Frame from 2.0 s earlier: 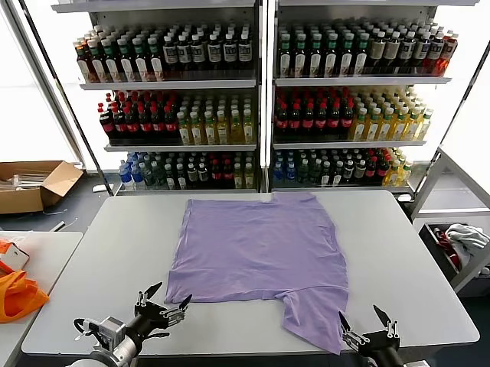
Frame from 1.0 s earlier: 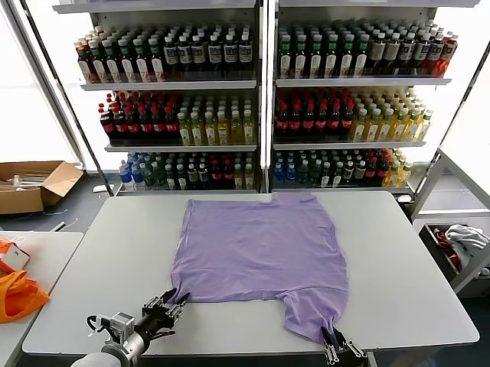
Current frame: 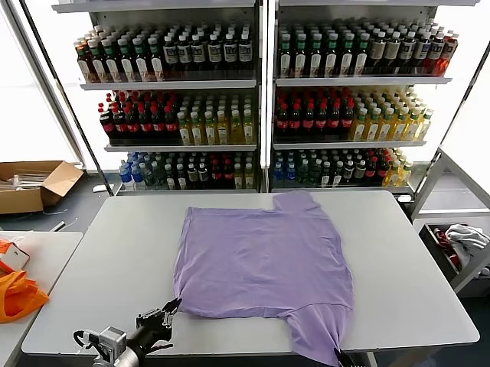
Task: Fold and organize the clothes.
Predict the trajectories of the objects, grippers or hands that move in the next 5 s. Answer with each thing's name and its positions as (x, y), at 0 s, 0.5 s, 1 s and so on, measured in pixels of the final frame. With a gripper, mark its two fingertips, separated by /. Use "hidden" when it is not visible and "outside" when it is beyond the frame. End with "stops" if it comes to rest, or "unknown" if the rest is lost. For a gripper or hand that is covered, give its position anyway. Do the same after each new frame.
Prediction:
purple T-shirt: (270, 270) (271, 272) (268, 263) (263, 248) (262, 246) (262, 246) (262, 246) (262, 250) (260, 264) (252, 282) (252, 282)
robot's left gripper: (180, 303)/(182, 304) (183, 297)/(185, 298) (184, 261)/(186, 261) (184, 240)/(188, 241) (166, 243)/(186, 248) (172, 261)/(197, 268) (182, 269)/(193, 271) (184, 276)/(185, 276) (174, 303)/(176, 303) (154, 317)/(160, 318) (133, 282)/(156, 288)
robot's right gripper: (337, 355)/(334, 355) (335, 309)/(333, 310) (335, 256)/(333, 256) (328, 238)/(321, 238) (350, 242)/(325, 244) (363, 271)/(338, 272) (349, 282)/(343, 282) (347, 289)/(345, 289) (343, 311)/(341, 311) (353, 314)/(343, 315) (360, 257)/(335, 263)

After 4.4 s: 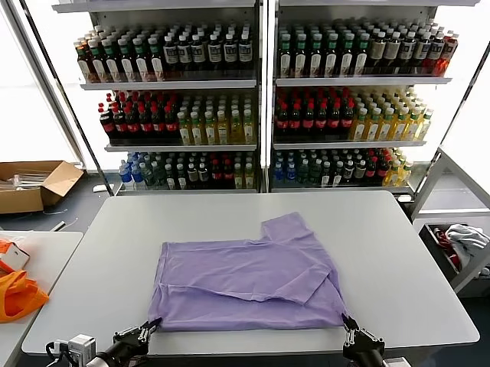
purple T-shirt: (252, 281) (252, 282) (252, 283) (252, 283) (252, 283) (252, 283) (252, 283) (251, 282) (250, 281) (244, 293) (245, 300)
robot's left gripper: (158, 318)/(161, 319) (135, 292)/(155, 296) (143, 248)/(168, 256) (157, 236)/(179, 243) (158, 241)/(180, 248) (164, 246)/(175, 249) (173, 247)/(174, 247) (172, 238)/(173, 238) (166, 239)/(167, 239) (150, 264)/(152, 264) (145, 301)/(152, 304)
robot's right gripper: (348, 317)/(343, 318) (364, 271)/(341, 275) (338, 215)/(313, 222) (321, 210)/(299, 216) (310, 215)/(288, 221) (295, 217)/(283, 221) (288, 213)/(286, 213) (298, 203)/(297, 203) (305, 224)/(303, 224) (319, 257)/(317, 258) (330, 284)/(324, 286)

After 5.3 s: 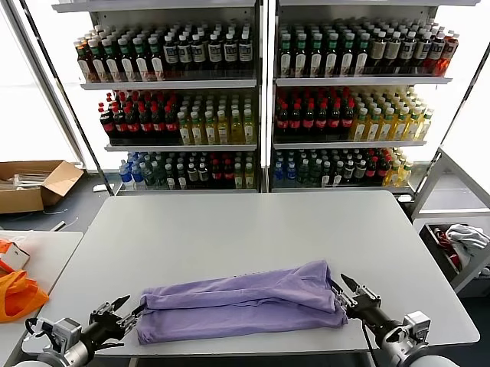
purple T-shirt: (246, 305) (246, 305) (246, 305) (246, 305) (246, 303) (205, 295) (191, 290) (200, 290) (209, 291) stops
robot's left gripper: (129, 293)/(146, 300) (129, 288)/(161, 290) (139, 303)/(163, 299) (154, 313)/(161, 312) (154, 301)/(156, 301) (117, 270)/(118, 270) (97, 237)/(99, 237) (172, 242)/(174, 243) (223, 274)/(225, 274) (230, 278)/(241, 283) (185, 248)/(212, 255)
robot's right gripper: (347, 270)/(331, 274) (369, 250)/(341, 255) (372, 244)/(345, 248) (372, 236)/(344, 241) (367, 233)/(339, 238) (359, 234)/(331, 240) (356, 238)/(328, 245) (357, 243)/(328, 250) (358, 243)/(329, 250) (356, 243)/(327, 250) (354, 244)/(325, 251)

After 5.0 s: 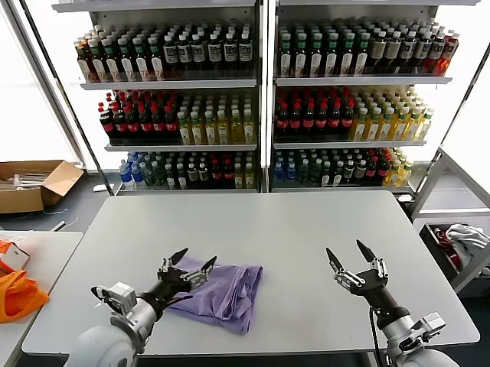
purple T-shirt: (211, 292) (211, 292) (211, 292) (212, 292) (215, 292) (212, 290) (157, 274) (135, 264) (153, 265) (201, 272) (217, 275)
robot's left gripper: (185, 248)/(212, 255) (150, 254)/(177, 256) (146, 265)/(172, 265) (160, 279)/(186, 280) (175, 284)/(194, 285) (181, 280)/(185, 280) (126, 256)/(128, 256) (72, 234)/(74, 234) (172, 258)/(174, 259) (239, 266)/(247, 268) (227, 244)/(251, 249)
robot's right gripper: (354, 244)/(325, 251) (348, 244)/(320, 252) (346, 243)/(317, 252) (344, 242)/(315, 251) (345, 242)/(316, 251) (346, 241)/(317, 250) (349, 241)/(320, 249) (351, 239)/(322, 248) (356, 243)/(326, 252) (337, 253)/(308, 261) (298, 273)/(271, 276)

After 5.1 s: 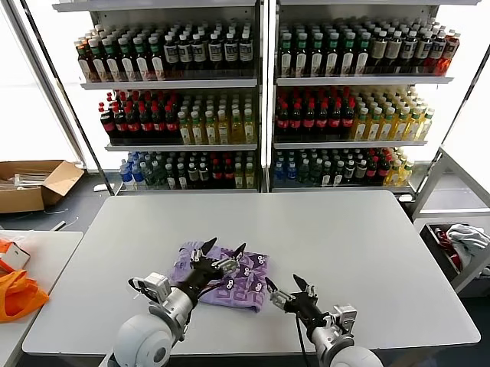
purple T-shirt: (220, 276) (220, 276) (222, 276) (241, 272) (254, 271) stops
robot's left gripper: (218, 239)/(245, 244) (195, 228)/(222, 230) (191, 229)/(218, 230) (186, 230)/(214, 229) (181, 229)/(209, 229) (178, 226)/(206, 226) (172, 231)/(200, 229) (175, 232)/(202, 231) (171, 232)/(198, 231) (157, 232)/(186, 232) (133, 236)/(165, 237)
robot's right gripper: (289, 280)/(262, 282) (263, 292)/(243, 292) (255, 289)/(251, 289) (283, 275)/(281, 276) (305, 269)/(297, 271) (312, 239)/(287, 243) (271, 242)/(244, 249) (265, 258)/(238, 266) (291, 221)/(262, 228) (368, 223)/(335, 227) (416, 241)/(379, 243)

